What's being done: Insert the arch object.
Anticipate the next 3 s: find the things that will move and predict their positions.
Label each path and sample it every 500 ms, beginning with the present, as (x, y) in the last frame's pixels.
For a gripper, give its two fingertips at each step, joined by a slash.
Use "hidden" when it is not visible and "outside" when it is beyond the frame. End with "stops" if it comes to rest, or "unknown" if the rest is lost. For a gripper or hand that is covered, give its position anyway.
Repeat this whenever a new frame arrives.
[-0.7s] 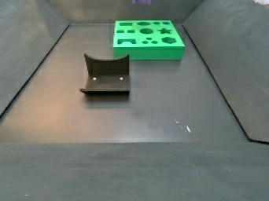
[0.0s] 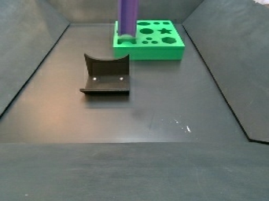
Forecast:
purple arch peg: (128, 11) (127, 13) (126, 15) (124, 16) (126, 17) (130, 22) (128, 27)
robot gripper: outside outside outside (112, 1)/(136, 4) (114, 3)/(139, 5) (119, 10)/(143, 12) (117, 16)/(140, 18)

